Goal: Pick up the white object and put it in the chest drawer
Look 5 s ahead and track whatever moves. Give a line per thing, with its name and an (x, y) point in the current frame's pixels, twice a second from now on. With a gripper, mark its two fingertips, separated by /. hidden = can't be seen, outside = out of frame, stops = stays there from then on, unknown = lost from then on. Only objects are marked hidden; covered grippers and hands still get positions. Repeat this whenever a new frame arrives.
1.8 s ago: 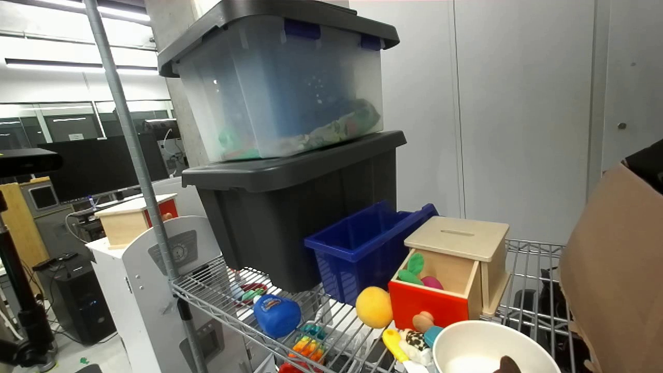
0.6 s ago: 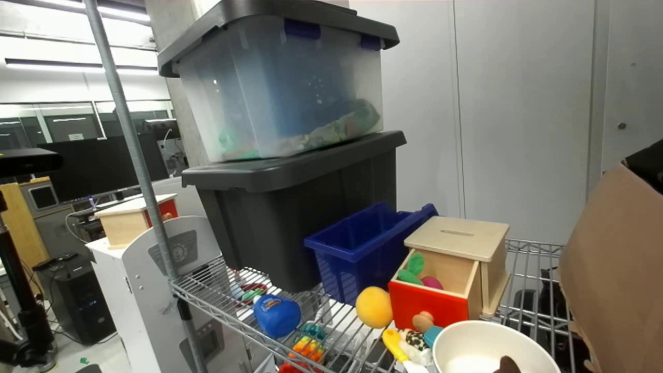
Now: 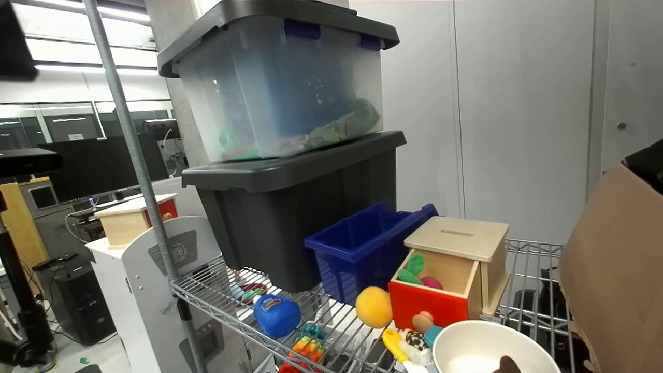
gripper: outside (50, 142)/(36, 160) (143, 140)/(119, 154) (182, 162)/(147, 175) (187, 168)/(145, 184) (187, 169)/(145, 184) (187, 169)/(145, 184) (193, 168)/(150, 185) (243, 157)/(188, 180) (280, 178)/(221, 194) (301, 219)/(238, 226)

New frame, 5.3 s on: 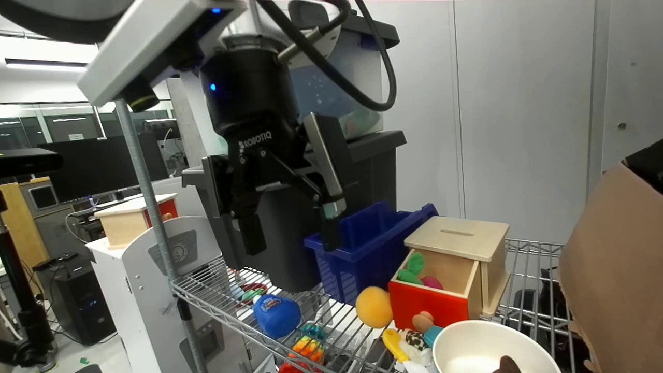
gripper: (334, 247)/(262, 253) (362, 262)/(282, 275) (384, 263)/(301, 281) (404, 264)/(324, 276) (407, 285)/(327, 291) (397, 313)/(317, 301) (388, 306)/(309, 293) (387, 294)/(310, 283) (395, 316)/(317, 305) (404, 312)/(329, 306) (404, 309)/(335, 306)

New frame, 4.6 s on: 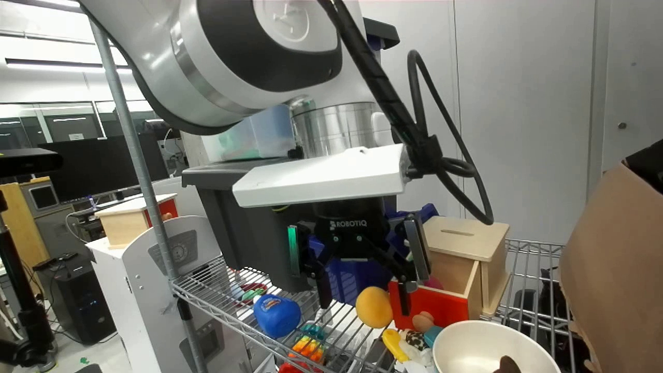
gripper: (405, 311)/(331, 306) (402, 309)/(335, 306) (397, 318)/(332, 314) (392, 323)/(330, 320) (397, 326)/(336, 324) (406, 322)/(344, 322) (412, 318)/(350, 319) (416, 298)/(357, 302) (413, 297)/(354, 300) (412, 311)/(353, 312) (423, 330)/(360, 327)

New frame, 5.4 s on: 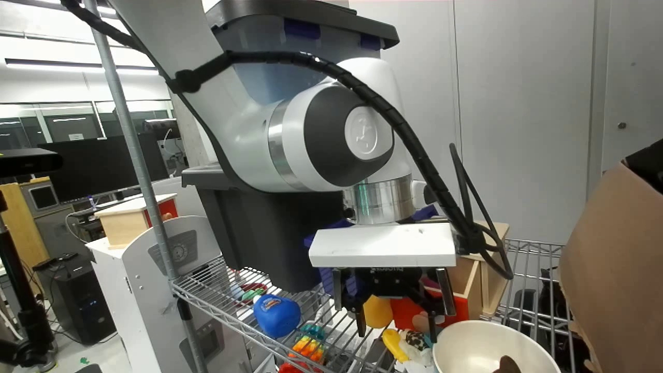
gripper: (432, 337)/(367, 334) (438, 336)/(372, 333) (447, 323)/(382, 323) (454, 309)/(391, 311) (451, 306)/(390, 309) (442, 303)/(383, 306) (430, 308)/(374, 312) (430, 308)/(373, 311) (422, 307)/(367, 310) (403, 307)/(348, 309) (399, 317)/(343, 317)

